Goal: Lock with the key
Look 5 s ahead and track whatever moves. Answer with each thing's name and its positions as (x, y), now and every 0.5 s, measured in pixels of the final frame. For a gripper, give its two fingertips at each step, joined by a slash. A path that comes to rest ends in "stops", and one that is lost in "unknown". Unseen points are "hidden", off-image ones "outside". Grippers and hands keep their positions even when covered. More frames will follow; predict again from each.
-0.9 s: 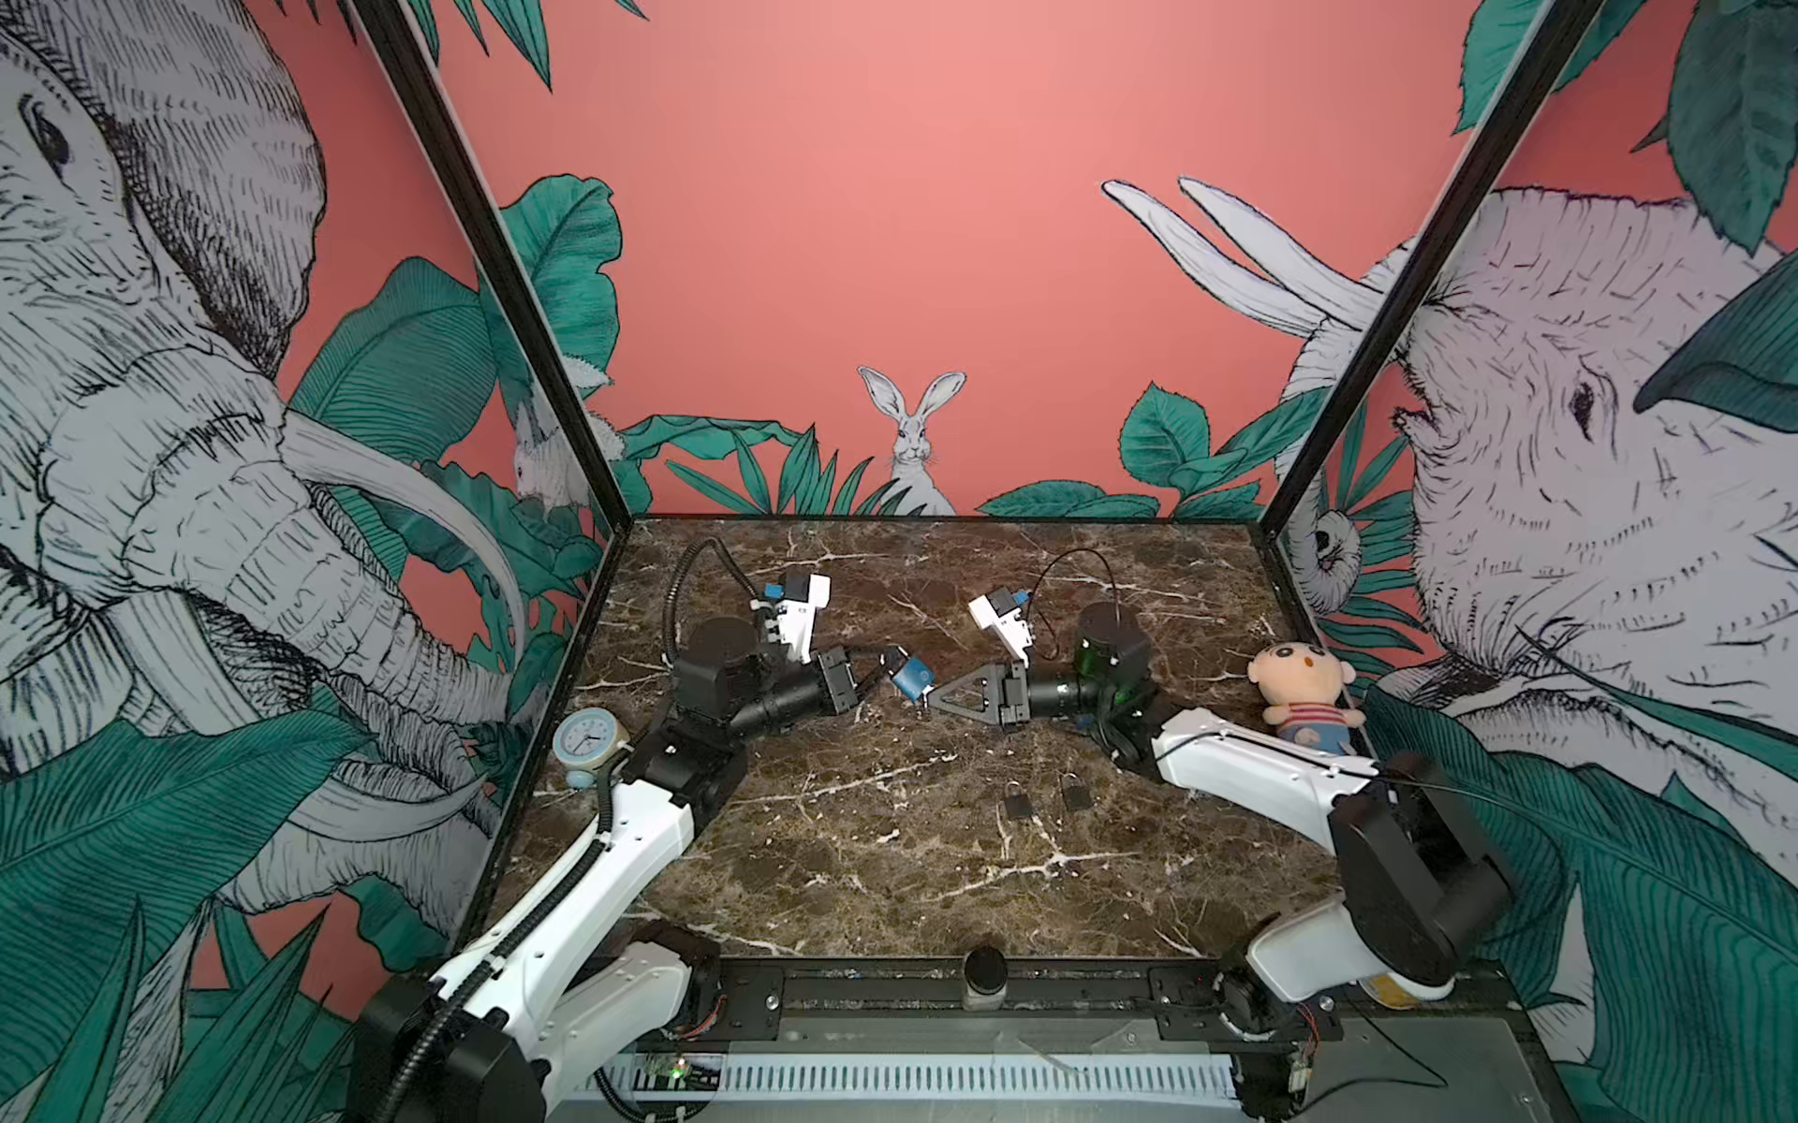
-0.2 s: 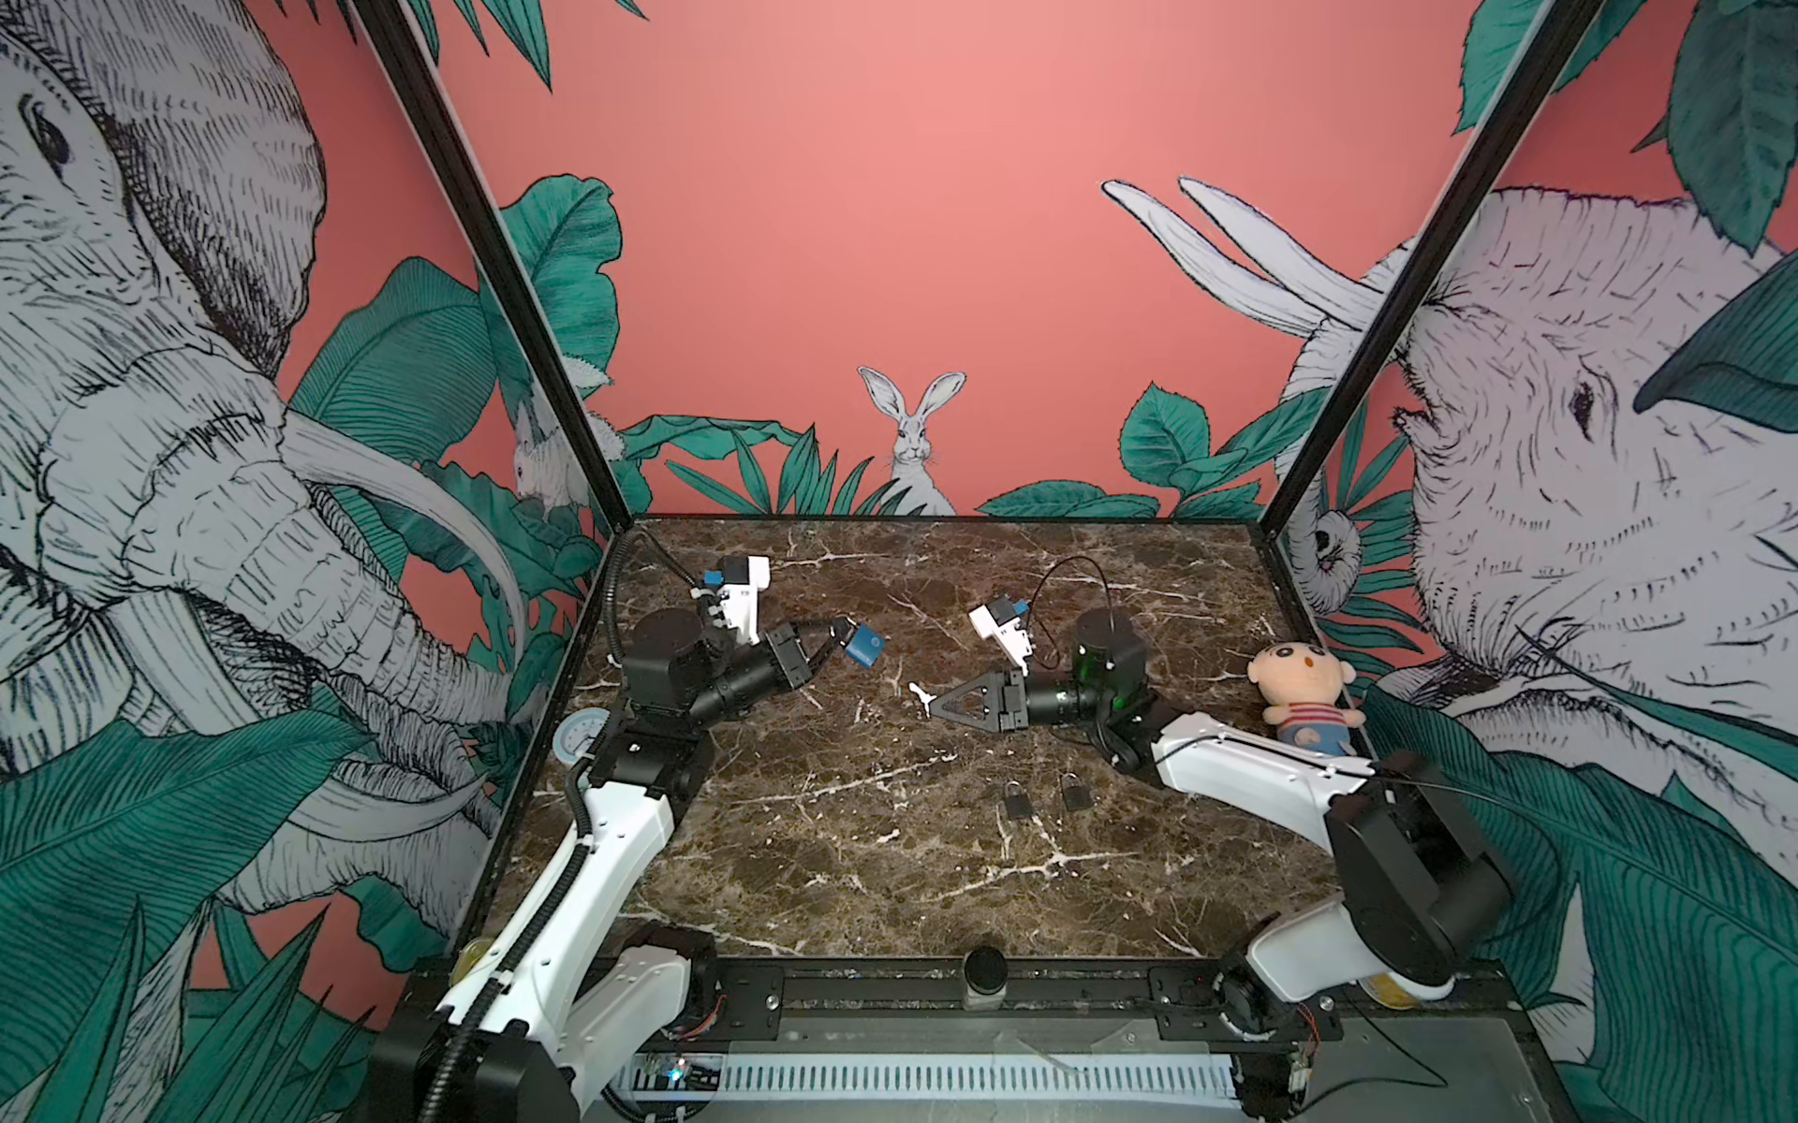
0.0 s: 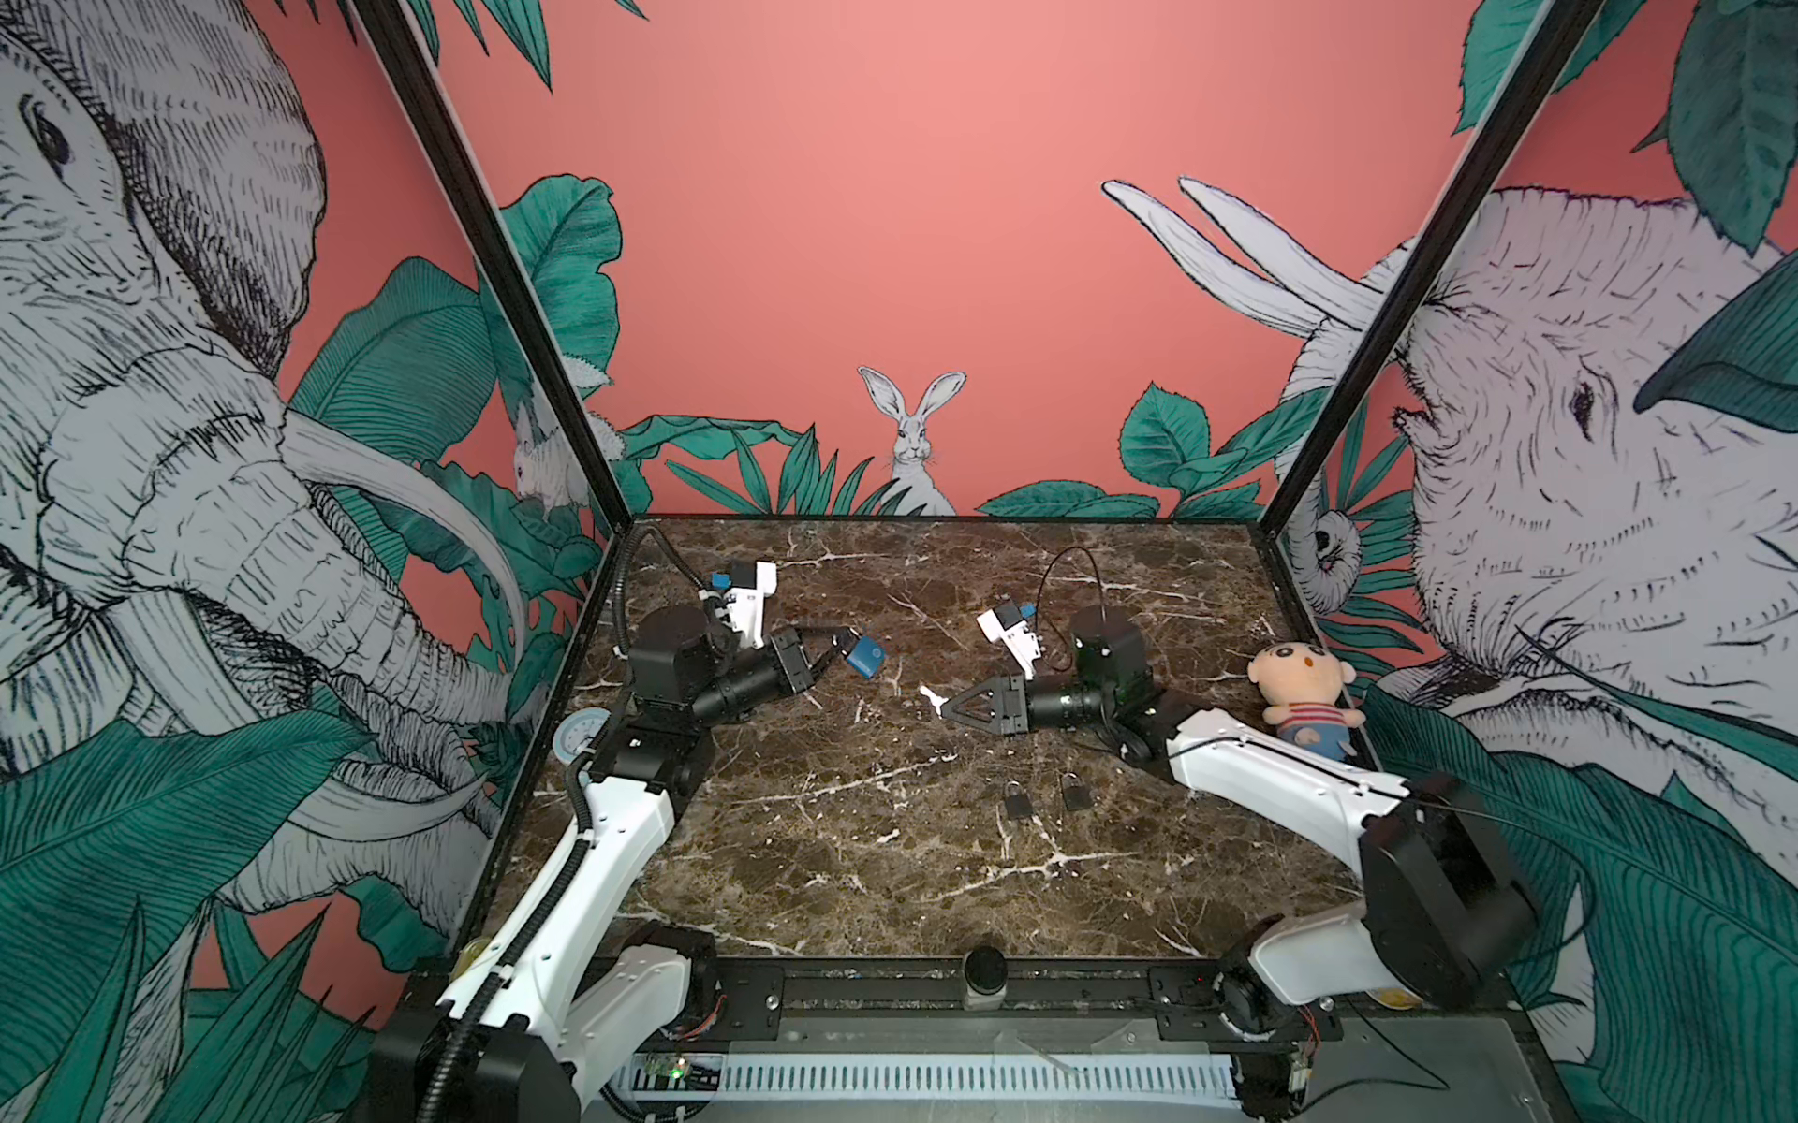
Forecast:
blue padlock: (860, 654) (892, 705) (915, 737) (922, 733) stops
robot's left gripper: (846, 634)/(848, 633) (874, 684)/(876, 683) (913, 719)/(915, 718) (926, 710)/(928, 709) (926, 709)/(932, 707) (915, 705)/(925, 700) (882, 689)/(892, 684) (852, 657)/(866, 652) (848, 673)/(862, 668) stops
robot's right gripper: (943, 713)/(943, 713) (984, 698)/(984, 698) (990, 696)/(990, 696) (988, 698)/(988, 698) (986, 701)/(986, 701) (986, 704)/(986, 704) (982, 703)/(982, 703) (956, 726)/(956, 726) stops

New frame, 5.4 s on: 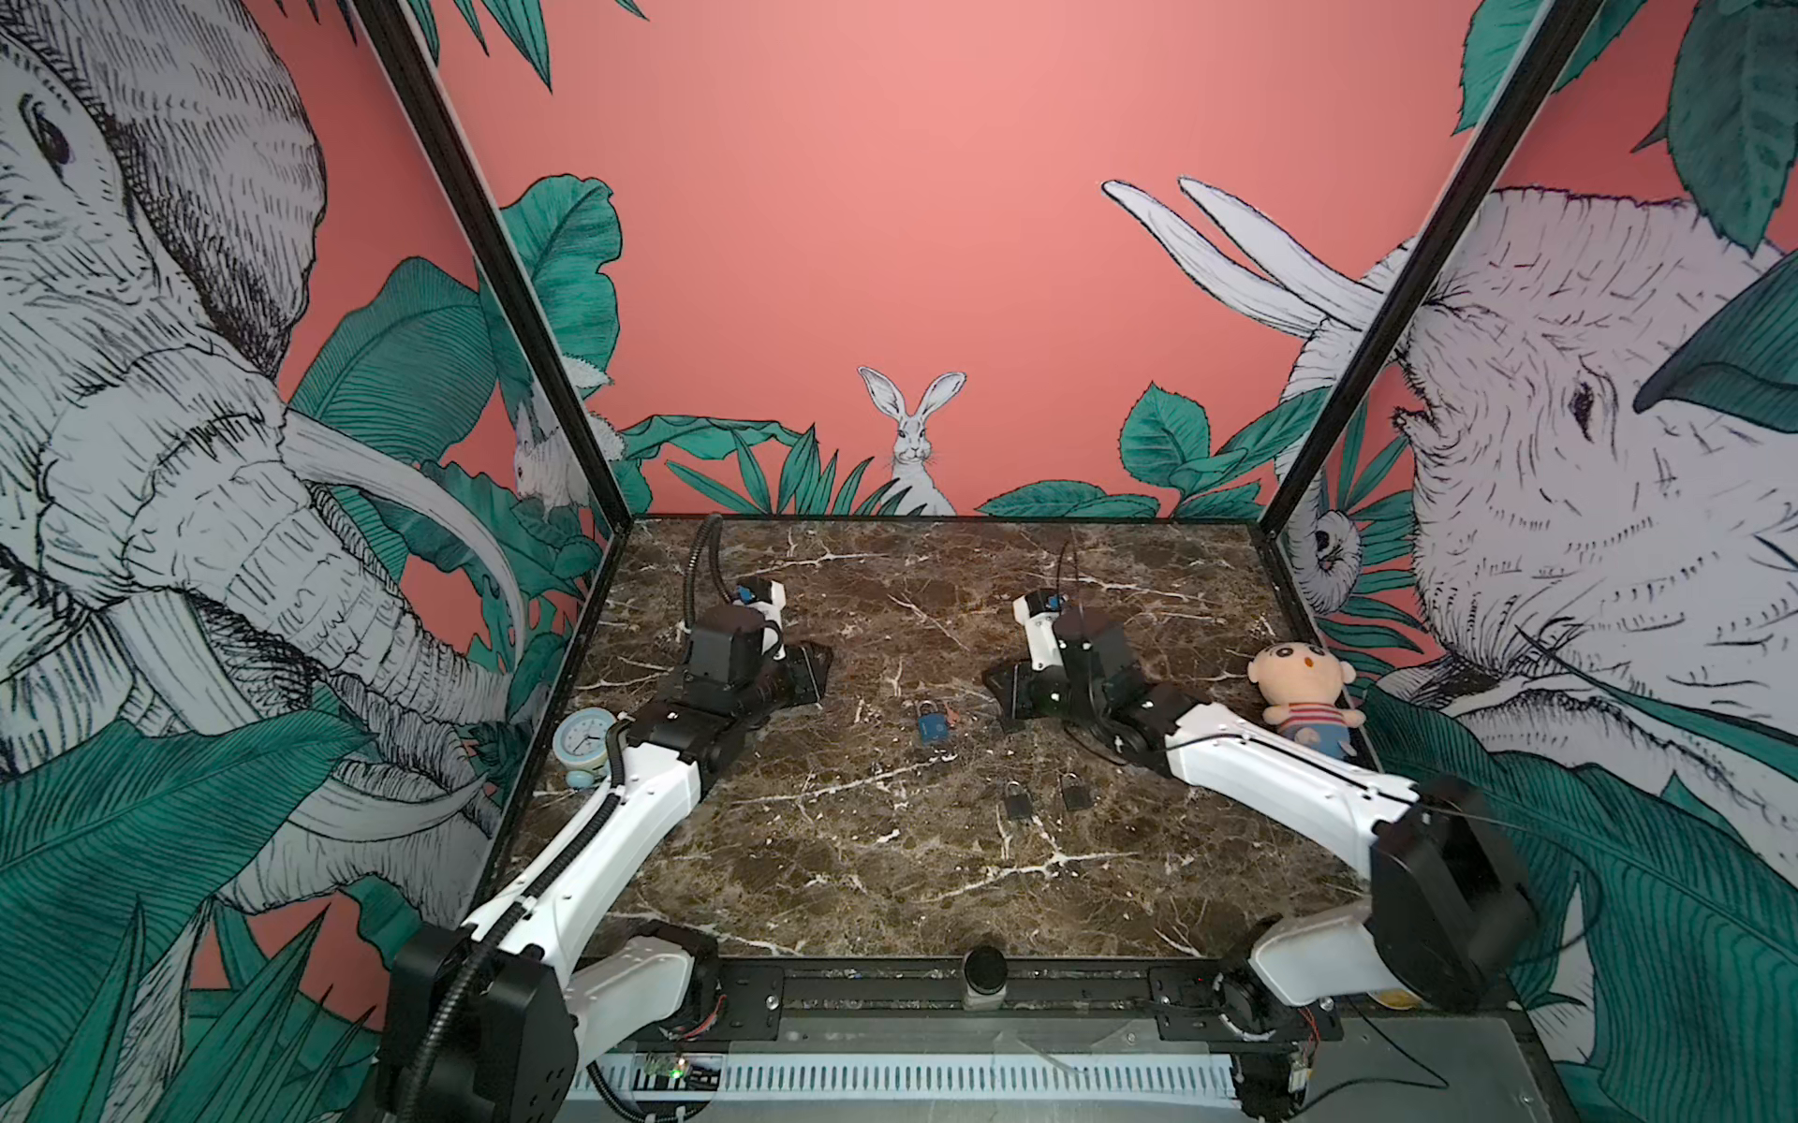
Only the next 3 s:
robot's left gripper: (809, 657)/(829, 653) (720, 634)/(772, 621) (675, 602)/(735, 594) (690, 636)/(744, 638) (705, 657)/(757, 662) stops
robot's right gripper: (984, 676)/(994, 676) (1096, 634)/(1159, 631) (1191, 652)/(1267, 667) (1202, 678)/(1275, 697) (1189, 676)/(1260, 692) (1168, 672)/(1237, 681) (1160, 662)/(1228, 669)

